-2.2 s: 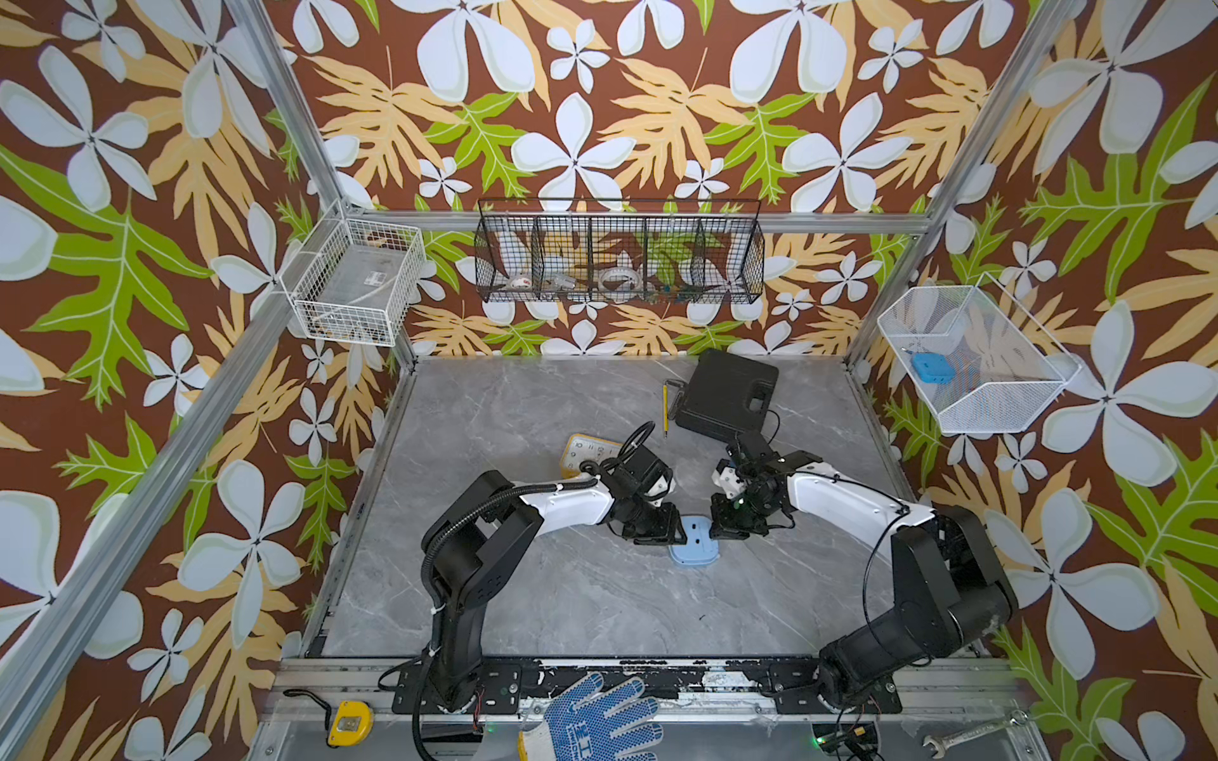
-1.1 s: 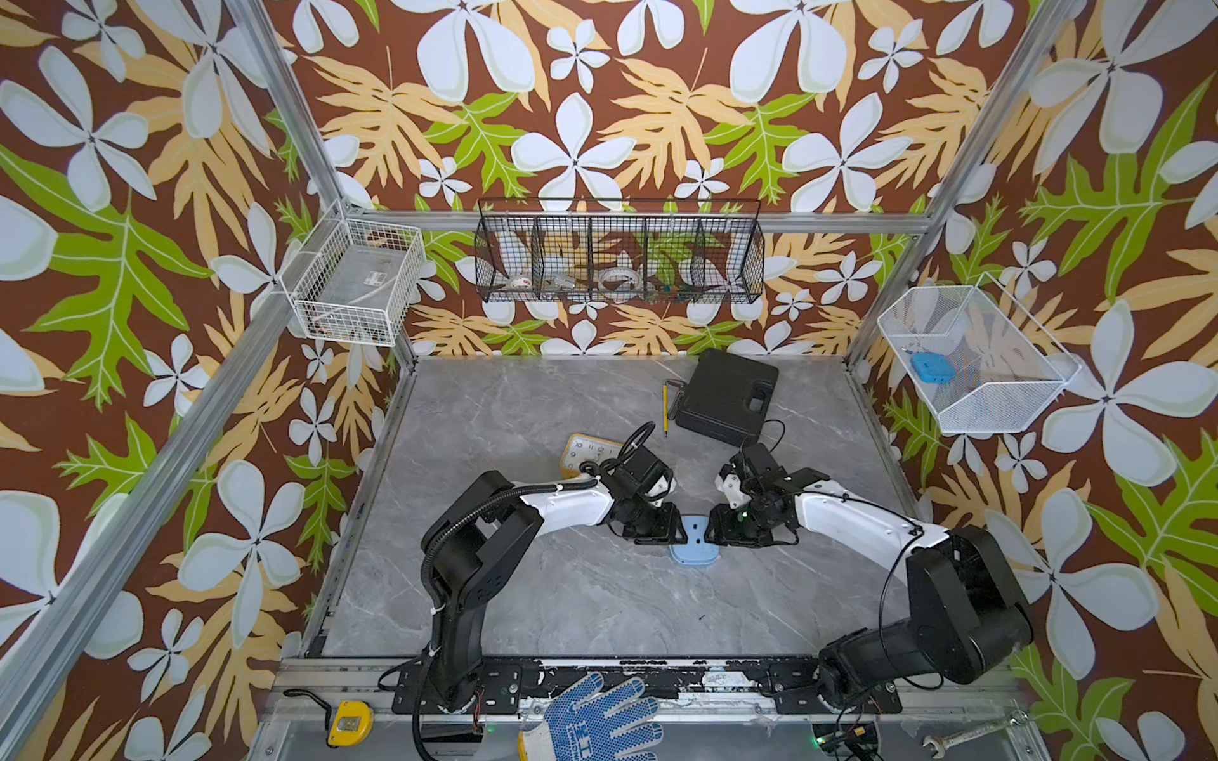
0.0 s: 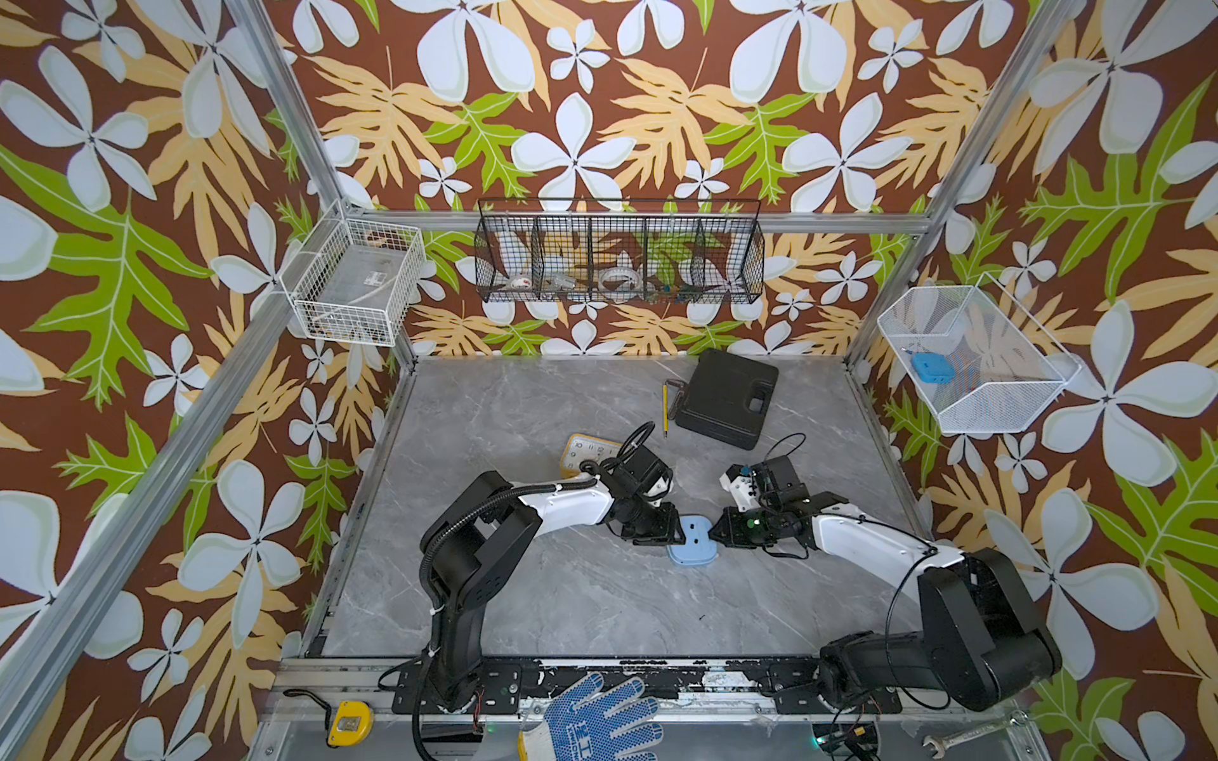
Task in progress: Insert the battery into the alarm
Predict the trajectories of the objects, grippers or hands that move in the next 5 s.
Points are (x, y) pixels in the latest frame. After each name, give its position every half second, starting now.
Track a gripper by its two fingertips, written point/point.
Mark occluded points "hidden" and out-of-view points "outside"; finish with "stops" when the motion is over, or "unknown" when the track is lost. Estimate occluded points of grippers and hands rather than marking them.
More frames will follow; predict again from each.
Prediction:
light blue alarm clock: (693, 540) (689, 538) (689, 538) (689, 538) (688, 538) (687, 538) (683, 535) (672, 525) (666, 521) (663, 517) (655, 512)
robot's left gripper: (666, 543)/(684, 543) (662, 535)/(681, 535) (657, 506)/(676, 505) (638, 487)/(657, 486) (632, 490)/(653, 487) (629, 496)/(649, 489) (637, 513)/(654, 502) (642, 513)/(658, 501) (642, 514)/(655, 501) (641, 512)/(651, 500) (630, 495)/(641, 483)
robot's right gripper: (711, 540)/(715, 541) (707, 533)/(717, 534) (696, 510)/(736, 504) (677, 534)/(722, 528) (665, 533)/(709, 526) (663, 539)/(708, 531) (659, 523)/(698, 515) (653, 519)/(688, 514) (647, 519)/(679, 514) (643, 515)/(678, 510) (654, 511)/(688, 498)

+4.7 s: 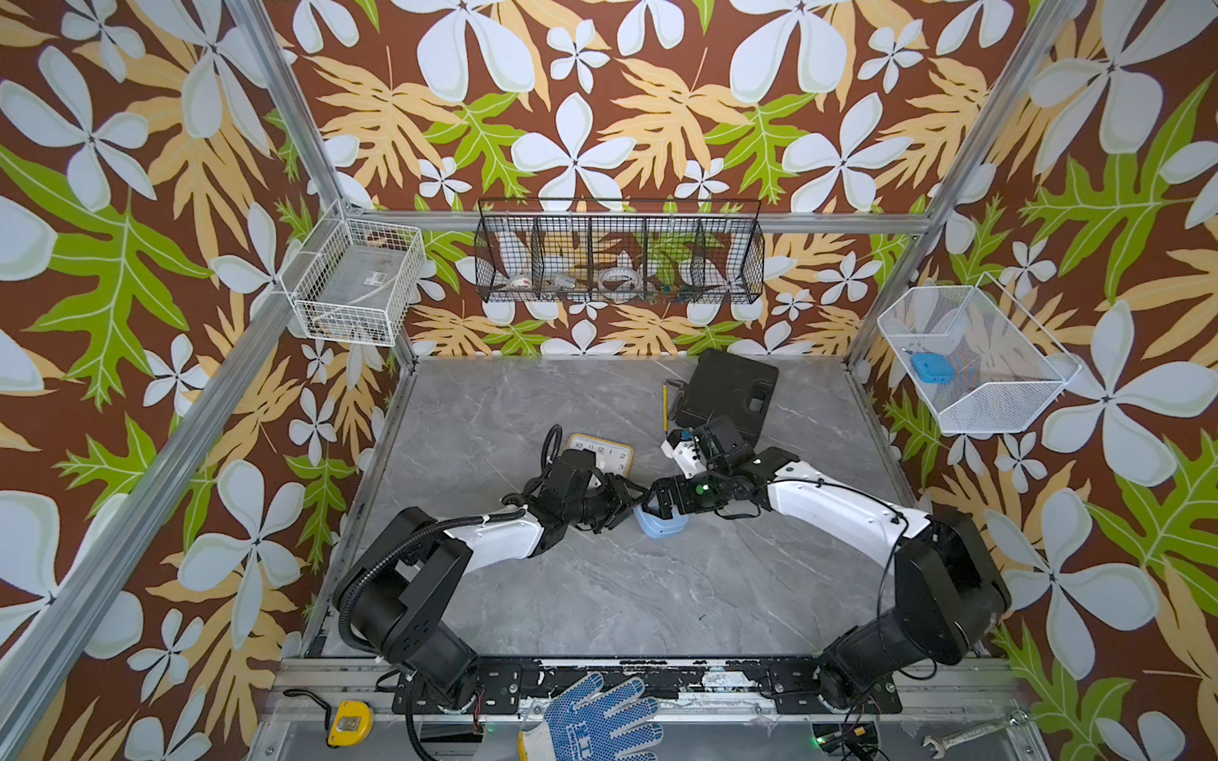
light blue alarm clock: (662, 514) (651, 511) (640, 508) (638, 507) (638, 505) (638, 506) (643, 507) (658, 504) (672, 508) stops
robot's left gripper: (638, 505)/(648, 493) (624, 495)/(636, 482) (613, 501)/(625, 487) (612, 504)/(623, 490) (611, 506)/(623, 491) (615, 503)/(625, 488) (595, 483)/(611, 464) (588, 487)/(605, 471) (590, 493)/(607, 477) (590, 485)/(608, 472) (478, 478)/(525, 465)
robot's right gripper: (642, 508)/(678, 502) (655, 528)/(686, 498) (641, 553)/(663, 508) (635, 541)/(658, 501) (633, 530)/(651, 501) (638, 524)/(650, 506) (644, 510)/(658, 494) (660, 497)/(674, 489) (682, 492)/(695, 495) (690, 485)/(712, 493) (790, 472)/(841, 483)

